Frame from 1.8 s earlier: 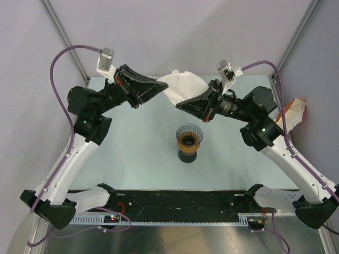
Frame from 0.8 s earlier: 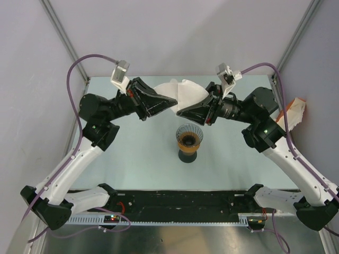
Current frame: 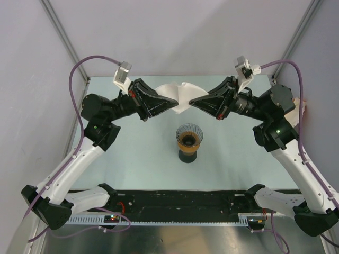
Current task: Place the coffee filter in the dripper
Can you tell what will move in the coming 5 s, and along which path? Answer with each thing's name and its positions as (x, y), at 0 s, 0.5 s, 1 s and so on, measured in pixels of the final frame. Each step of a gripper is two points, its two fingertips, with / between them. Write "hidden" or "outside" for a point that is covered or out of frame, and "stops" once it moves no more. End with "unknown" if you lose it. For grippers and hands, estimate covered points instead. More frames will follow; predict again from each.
white paper coffee filter: (180, 96) (182, 115) (183, 133) (179, 139) (176, 148) (174, 152) (175, 141) (179, 131) (182, 127) (184, 128) (183, 130)
robot's left gripper: (178, 101)/(178, 101) (164, 99)/(167, 115) (158, 105)/(162, 123) (169, 120)/(172, 136) (175, 129)/(176, 144) (177, 143)/(177, 148) (176, 141)/(176, 141) (178, 122)/(178, 122) (180, 123)/(180, 123) (180, 125)/(180, 125) (179, 128)/(179, 128)
robot's right gripper: (190, 99)/(190, 99) (196, 110)/(196, 110) (194, 135)/(194, 135) (190, 139)/(190, 139) (187, 147)/(187, 147) (186, 151)/(186, 151) (189, 150)/(189, 133) (191, 142)/(197, 121) (184, 137)/(189, 122) (185, 135)/(187, 126) (185, 140)/(188, 127)

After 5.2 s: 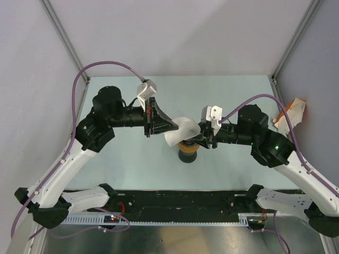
white paper coffee filter: (182, 131) (182, 132) (182, 135) (183, 135) (183, 136) (182, 138) (182, 141) (181, 146) (180, 145) stops
robot's left gripper: (179, 127)/(179, 127) (178, 122)/(180, 130) (182, 129)/(182, 130) (177, 121)/(180, 142) (173, 119)/(175, 143) (180, 125)/(184, 145) (180, 143)/(180, 143) (181, 147)/(181, 147) (181, 145)/(181, 146) (169, 127)/(170, 151) (178, 127)/(181, 151)
robot's right gripper: (186, 138)/(187, 131) (187, 138)/(187, 134) (187, 142)/(187, 139) (188, 143)/(188, 142) (188, 144)/(188, 143) (187, 149)/(187, 147) (188, 151)/(188, 149) (189, 154)/(189, 147) (187, 152)/(187, 150) (187, 151)/(187, 150) (186, 150)/(186, 149)

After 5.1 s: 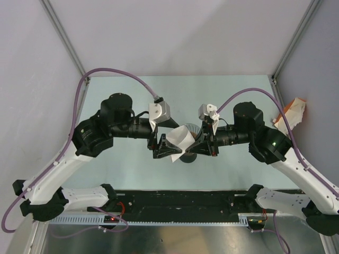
white paper coffee filter: (180, 142) (179, 147) (180, 149) (181, 149) (180, 149) (180, 148) (185, 131) (189, 118) (190, 115) stops
robot's left gripper: (180, 128)/(182, 150) (181, 143)/(181, 146) (183, 145)/(183, 145) (183, 137)/(184, 150) (187, 143)/(187, 143) (188, 132)/(188, 145) (177, 116)/(180, 135) (172, 120)/(176, 136) (166, 113)/(170, 123) (178, 117)/(180, 127) (183, 124)/(183, 124)
robot's right gripper: (186, 150)/(186, 149) (186, 153)/(186, 152) (188, 151)/(188, 145) (188, 146)/(188, 146) (187, 148)/(187, 146) (187, 148)/(187, 148) (192, 133)/(192, 133) (196, 121)/(196, 121) (195, 120)/(195, 120) (192, 123)/(192, 123) (192, 123)/(192, 123)

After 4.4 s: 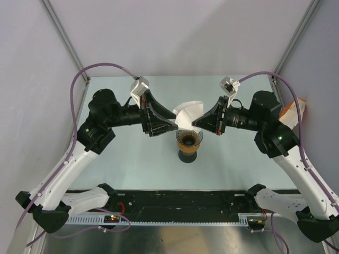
white paper coffee filter: (189, 116) (190, 116) (192, 116) (191, 113) (191, 116) (188, 127) (186, 131) (185, 131) (184, 128) (184, 131) (183, 137)
robot's left gripper: (176, 116)/(178, 126) (183, 124)/(183, 125) (183, 121)/(183, 121) (183, 118)/(183, 118) (181, 120)/(181, 120) (181, 130)/(181, 130) (181, 132)/(181, 132) (180, 133)/(180, 133) (177, 125)/(177, 134) (182, 131)/(182, 131) (179, 141)/(179, 141)
robot's right gripper: (193, 122)/(193, 122) (192, 123)/(192, 123) (193, 133)/(196, 124) (195, 130)/(195, 130) (197, 133)/(198, 132) (192, 143)/(194, 130) (190, 147)/(190, 138) (190, 139)/(190, 138) (190, 135)/(190, 135) (188, 136)/(188, 134) (191, 152)/(193, 137)

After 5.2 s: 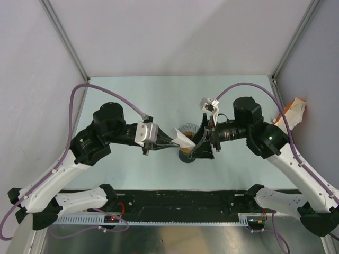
white paper coffee filter: (183, 140) (182, 143) (182, 131) (180, 136) (178, 129) (182, 129) (184, 133) (184, 135) (183, 136) (185, 135) (190, 133)
robot's left gripper: (180, 145)/(180, 145) (178, 146)/(178, 146) (178, 132)/(178, 132) (177, 139)/(177, 139) (181, 135)/(181, 135) (185, 137)/(185, 137) (189, 137)/(184, 143) (185, 140)/(181, 146) (180, 135)/(173, 151) (163, 135)/(164, 149) (169, 124)/(176, 128)
robot's right gripper: (188, 155)/(188, 144) (186, 151)/(186, 147) (193, 148)/(197, 132) (198, 144)/(203, 127) (206, 139)/(212, 130) (213, 131)/(220, 124) (209, 130)/(217, 124) (198, 131)/(207, 124) (191, 133)/(201, 125) (183, 135)/(190, 127) (191, 128)/(191, 128)

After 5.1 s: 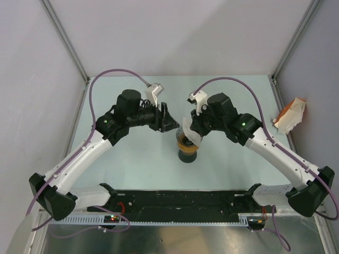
robot's left gripper: (171, 122)/(179, 125) (178, 125)/(186, 126) (181, 128)/(181, 128) (183, 129)/(183, 129) (181, 126)/(181, 126) (180, 128)/(180, 128) (182, 131)/(183, 131) (177, 126)/(184, 127) (145, 109)/(153, 108) (133, 111)/(140, 109) (130, 113)/(137, 111)
robot's right gripper: (191, 128)/(191, 128) (191, 126)/(191, 126) (195, 125)/(195, 125) (192, 131)/(199, 125) (195, 130)/(198, 128) (191, 134)/(201, 126) (194, 131)/(200, 124) (192, 132)/(193, 131) (189, 140)/(189, 140) (187, 143)/(187, 143) (187, 143)/(187, 143)

